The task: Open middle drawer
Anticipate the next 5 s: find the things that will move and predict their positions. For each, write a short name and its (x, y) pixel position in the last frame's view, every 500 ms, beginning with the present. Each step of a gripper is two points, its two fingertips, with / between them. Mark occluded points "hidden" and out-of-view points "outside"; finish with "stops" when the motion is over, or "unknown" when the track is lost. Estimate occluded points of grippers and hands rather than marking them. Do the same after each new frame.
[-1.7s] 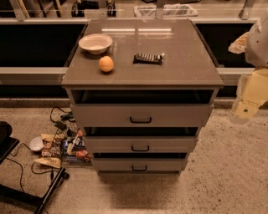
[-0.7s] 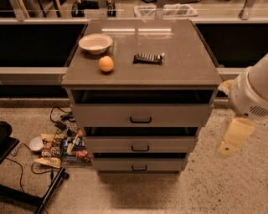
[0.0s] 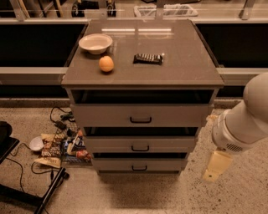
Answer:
robot gripper: (207, 181)/(207, 119) (202, 187)/(204, 128) (196, 195)/(197, 138) (186, 201)/(183, 148) (178, 200)/(175, 150) (171, 196)/(169, 149) (163, 191)/(163, 148) (164, 185)/(166, 145) (165, 178)/(167, 141) (164, 173)/(165, 139) (164, 171)/(165, 138)

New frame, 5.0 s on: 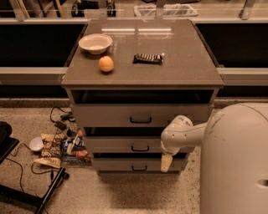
grey drawer with black handle: (140, 140) (140, 140) (140, 140) (140, 141) (140, 143) (140, 143) (140, 143) (140, 143) (140, 143) (140, 145) (140, 148)
robot gripper: (164, 171)/(165, 138) (164, 166)/(165, 140) (163, 160)/(165, 143) (165, 150)/(166, 143) (166, 150)/(166, 144) (166, 153)/(167, 145) (165, 161)/(166, 145) (164, 169)/(166, 143) (164, 173)/(166, 140) (165, 170)/(166, 147) (167, 167)/(167, 154)

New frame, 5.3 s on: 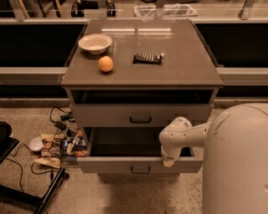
grey drawer with black handle: (140, 151) (141, 152) (141, 153) (141, 154) (141, 158) (141, 161) (141, 162) (141, 163) (141, 163) (141, 164) (141, 167)
robot gripper: (167, 166)/(167, 159) (165, 182)/(166, 149) (165, 185)/(167, 156) (166, 189)/(167, 166) (167, 190)/(167, 173) (168, 191)/(168, 180) (168, 191)/(168, 182) (166, 200)/(167, 178) (165, 210)/(167, 171) (168, 212)/(170, 182) (171, 211)/(172, 190)

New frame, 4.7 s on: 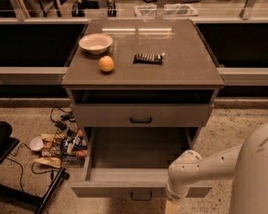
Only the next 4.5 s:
grey drawer with black handle: (141, 164) (141, 168) (141, 170) stops
robot gripper: (169, 212)/(172, 186) (172, 209)/(173, 192) (173, 208)/(173, 196) (173, 208)/(173, 197) (173, 209)/(173, 198) (173, 209)/(173, 198) (172, 211)/(173, 195) (171, 212)/(172, 190) (176, 212)/(177, 184) (192, 212)/(190, 173)

